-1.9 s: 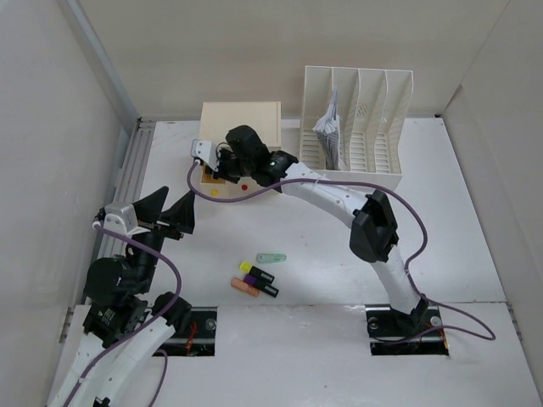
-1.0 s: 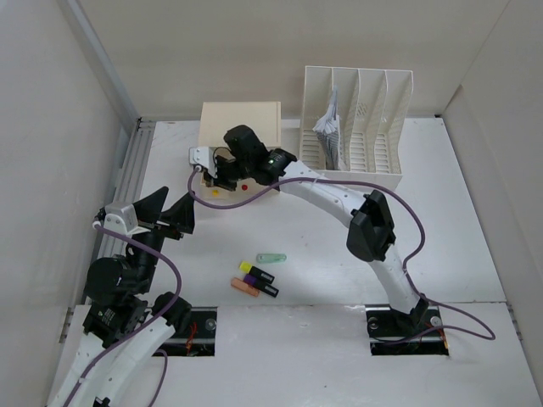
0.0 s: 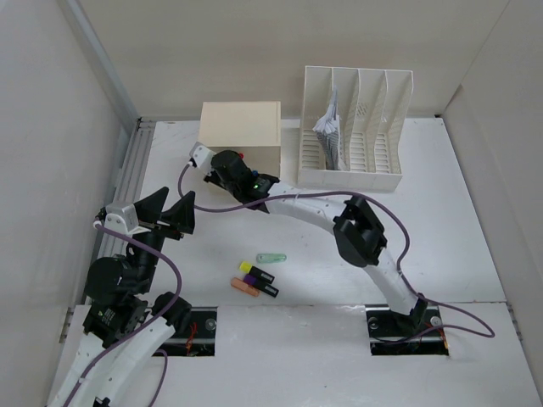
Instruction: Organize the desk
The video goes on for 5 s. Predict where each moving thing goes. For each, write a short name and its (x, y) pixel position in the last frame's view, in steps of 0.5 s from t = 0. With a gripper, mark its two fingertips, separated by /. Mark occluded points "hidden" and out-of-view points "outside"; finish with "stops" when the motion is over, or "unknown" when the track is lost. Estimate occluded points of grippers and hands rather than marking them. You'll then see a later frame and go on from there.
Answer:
robot's left gripper: (167, 187)/(192, 190) (157, 191)/(192, 197) (210, 186)/(211, 185) (244, 190)/(255, 185) (249, 186)/(257, 180) (252, 174)/(259, 170) (252, 179)/(256, 177) (249, 196)/(256, 191) (248, 205)/(263, 200) (218, 173)/(231, 175) (193, 182)/(226, 190)
robot's right gripper: (224, 167)/(224, 167) (226, 204)/(228, 189) (292, 151)/(292, 151) (328, 129)/(328, 129) (325, 133)/(325, 133) (324, 134)/(324, 134) (323, 136)/(323, 136) (321, 140)/(321, 140) (305, 183)/(305, 173) (272, 238)/(271, 236) (268, 266)/(264, 256)

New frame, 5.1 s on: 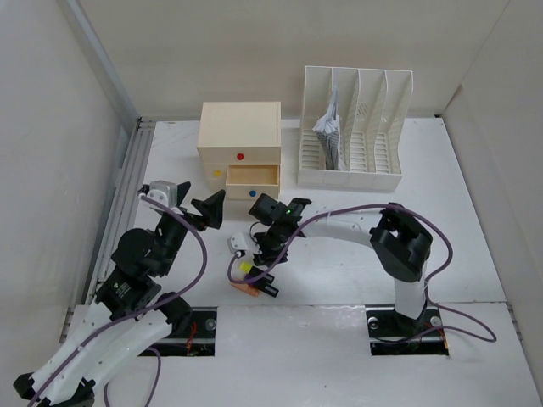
translucent green highlighter: hidden (271, 258) (271, 258) hidden hidden hidden (260, 184) stops
robot's left gripper: (190, 182)/(223, 190) (185, 181)/(219, 189) (182, 181)/(216, 189) (181, 181)/(216, 188) (181, 182)/(215, 188) (180, 181)/(214, 188) (176, 183)/(211, 188) (163, 186)/(198, 192) stops
robot's right gripper: (268, 267)/(264, 257) (268, 261)/(265, 250) (267, 259)/(267, 258) (255, 224)/(255, 221) (255, 172)/(256, 169) (254, 168)/(258, 157) (242, 216)/(239, 203) (241, 287)/(236, 276) (239, 289)/(239, 276) (234, 300)/(235, 285) (232, 293)/(234, 282)

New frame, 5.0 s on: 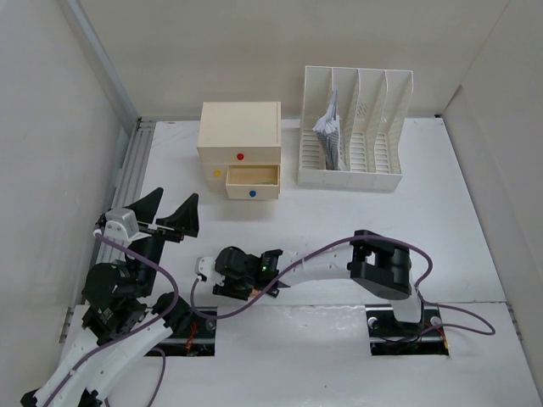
orange highlighter: (247, 291) (245, 289) hidden (239, 179) (241, 177) (244, 181) hidden hidden hidden hidden hidden
robot's left gripper: (161, 187)/(195, 193) (160, 187)/(194, 193) (159, 187)/(194, 193) (158, 188)/(193, 193) (157, 188)/(191, 193) (157, 188)/(191, 193) (157, 188)/(191, 193) (157, 188)/(191, 193) (157, 188)/(191, 193) (175, 189)/(178, 190) (227, 180)/(229, 179)
robot's right gripper: (232, 293)/(234, 281) (230, 289)/(231, 282) (212, 255)/(213, 248) (237, 176)/(240, 169) (238, 167)/(242, 157) (240, 167)/(240, 167) (240, 191)/(240, 191) (249, 198)/(249, 198) (252, 174)/(252, 174) (245, 199)/(250, 178) (313, 122)/(313, 122)

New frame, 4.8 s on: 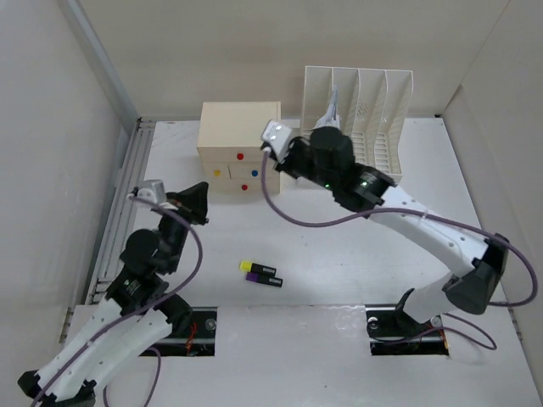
robot's left gripper: (204, 182)/(206, 181) (229, 200)/(243, 191) (236, 200)/(245, 192) (241, 190)/(248, 183) (241, 187)/(245, 183) (241, 186)/(244, 184) (242, 198)/(245, 196) (238, 212)/(256, 200) (234, 194)/(235, 194) (160, 184)/(179, 184) (153, 188)/(177, 188)
robot's right gripper: (273, 148)/(273, 148) (310, 141)/(317, 131) (308, 145)/(315, 134) (308, 144)/(315, 134) (308, 145)/(315, 134) (309, 147)/(316, 136) (308, 148)/(315, 136) (299, 162)/(309, 138) (275, 213)/(275, 213) (252, 255)/(252, 246) (249, 263)/(253, 251)

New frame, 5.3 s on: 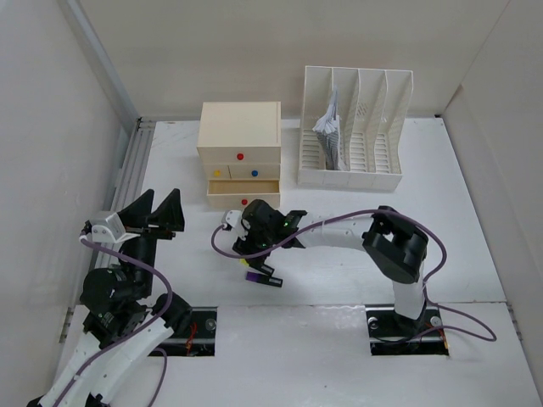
black highlighter with yellow cap: (257, 265) (258, 264) (258, 263) hidden hidden hidden hidden hidden hidden (252, 194) (252, 194)
robot's right gripper: (247, 262)/(252, 248) (248, 274)/(252, 259) (252, 259)/(254, 252) (236, 211)/(239, 203) (241, 173)/(244, 166) (239, 182)/(240, 175) (240, 185)/(240, 177) (238, 187)/(238, 179) (258, 263)/(254, 251) (267, 290)/(264, 276) (258, 286)/(258, 272)

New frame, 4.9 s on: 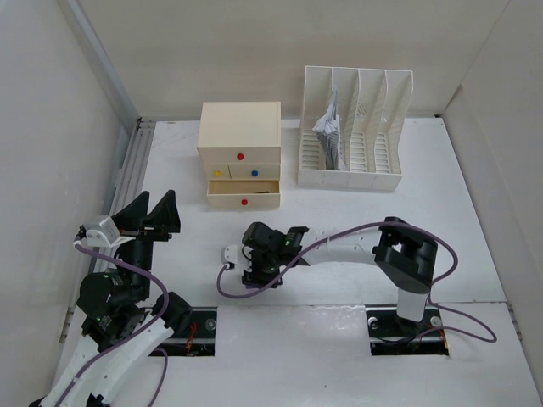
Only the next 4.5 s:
robot's right gripper: (259, 288)/(259, 274) (254, 280)/(254, 273) (246, 240)/(246, 233) (240, 193)/(240, 185) (248, 186)/(248, 179) (246, 190)/(246, 180) (236, 200)/(236, 200) (248, 197)/(248, 197) (254, 185)/(254, 185) (256, 187)/(264, 156)

